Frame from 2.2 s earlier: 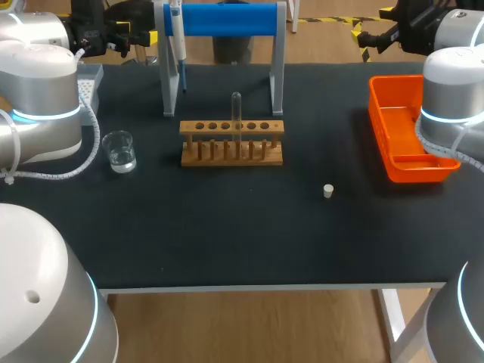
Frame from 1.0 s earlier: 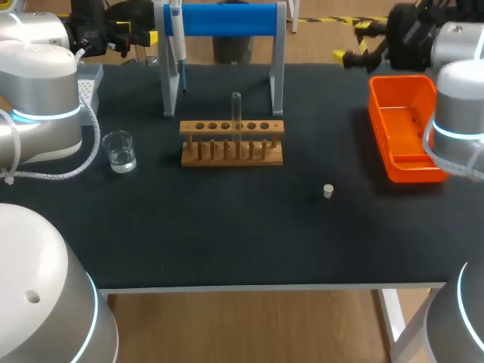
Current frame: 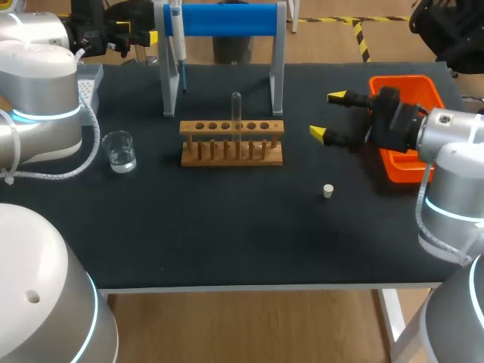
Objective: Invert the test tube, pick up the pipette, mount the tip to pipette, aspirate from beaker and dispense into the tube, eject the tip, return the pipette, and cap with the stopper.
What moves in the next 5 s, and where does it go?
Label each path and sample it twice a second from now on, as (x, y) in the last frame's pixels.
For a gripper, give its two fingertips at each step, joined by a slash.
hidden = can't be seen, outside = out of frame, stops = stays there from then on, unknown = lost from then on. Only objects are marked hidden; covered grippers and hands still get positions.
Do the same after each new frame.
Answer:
robot's left gripper: (131, 26)/(155, 34) (137, 27)/(160, 37) (155, 79)/(179, 100) (164, 108)/(186, 132) (173, 116)/(193, 140) stops
robot's right gripper: (309, 127)/(324, 99) (308, 128)/(324, 99) (308, 127)/(324, 99) (308, 127)/(324, 99) (308, 128)/(324, 100) (301, 128)/(316, 99) (282, 114)/(285, 85) (264, 113)/(257, 86) (256, 114)/(247, 89) (247, 119)/(240, 94) (240, 120)/(236, 97)

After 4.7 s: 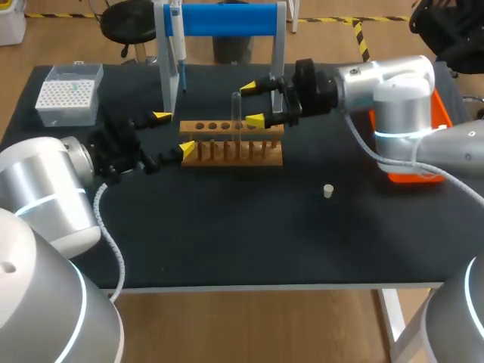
robot's right gripper: (243, 120)/(238, 94) (238, 121)/(234, 99) (234, 121)/(231, 100) (231, 120)/(227, 101) (228, 118)/(225, 104) (227, 116)/(225, 107) (227, 113)/(226, 108) (227, 111)/(226, 106) (226, 110)/(224, 104) (226, 107)/(225, 101) (228, 103)/(227, 98)

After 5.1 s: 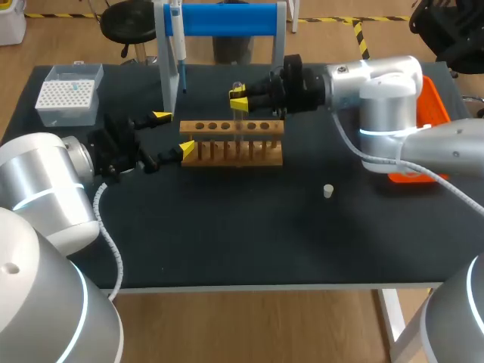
clear glass test tube: (238, 115) (238, 111) (238, 107) (239, 104) (243, 104) (250, 108) (257, 114) (261, 117) (266, 115) (268, 123) (270, 131)
robot's right gripper: (228, 103)/(227, 97) (227, 97)/(227, 92) (228, 92)/(227, 86) (229, 88)/(228, 82) (233, 87)/(232, 81) (240, 91)/(239, 85) (246, 98)/(245, 92) (252, 100)/(251, 93) (256, 95)/(255, 90) (258, 93)/(257, 93) (257, 100)/(257, 105)

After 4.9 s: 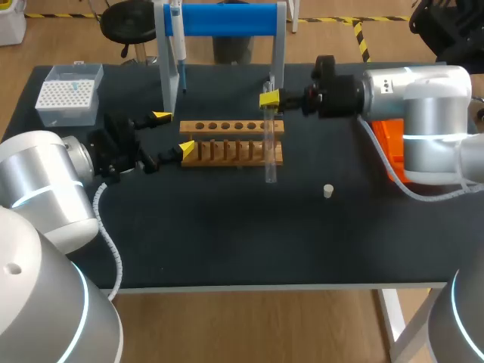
clear glass test tube: (269, 132) (273, 130) (278, 129) stops
robot's left gripper: (173, 117)/(192, 141) (173, 117)/(192, 141) (173, 117)/(192, 141) (173, 117)/(192, 141) (173, 117)/(192, 141) (173, 117)/(192, 141) (189, 111)/(205, 146) (188, 111)/(200, 151) (204, 115)/(212, 153) (222, 122)/(222, 150) (242, 127)/(238, 155)

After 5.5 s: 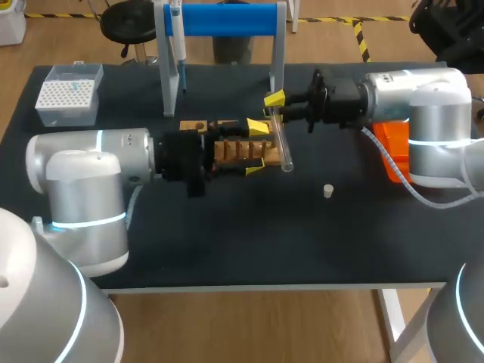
robot's left gripper: (268, 134)/(264, 163) (280, 125)/(275, 156) (286, 127)/(282, 153) (289, 134)/(286, 149) (292, 135)/(289, 148) (292, 139)/(290, 146) stops
robot's right gripper: (262, 104)/(261, 111) (262, 104)/(261, 111) (262, 104)/(261, 111) (262, 104)/(261, 111) (262, 104)/(261, 111) (262, 103)/(261, 111) (262, 101)/(261, 114) (263, 92)/(260, 124) (286, 96)/(287, 112) (298, 117)/(303, 112) (297, 134)/(304, 110)

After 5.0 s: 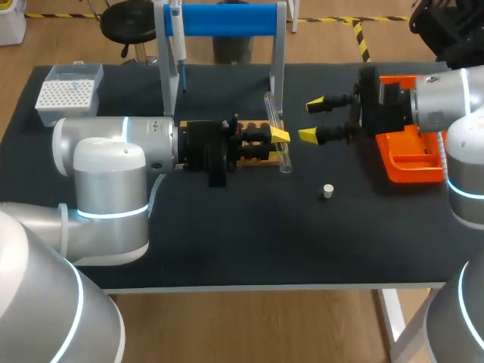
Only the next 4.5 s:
clear glass test tube: (278, 132) (274, 123) (260, 112) (251, 102) (247, 92) (246, 90) (245, 88) stops
robot's left gripper: (290, 141)/(289, 148) (282, 115)/(281, 125) (277, 109)/(276, 119) (255, 82)/(255, 90) (256, 78)/(257, 85) (254, 73)/(255, 79) stops
robot's right gripper: (297, 134)/(304, 110) (297, 136)/(305, 112) (297, 136)/(305, 112) (297, 136)/(305, 111) (297, 136)/(305, 112) (297, 136)/(305, 112) (298, 136)/(305, 112) (297, 138)/(305, 113) (290, 142)/(299, 116) (277, 149)/(288, 124)

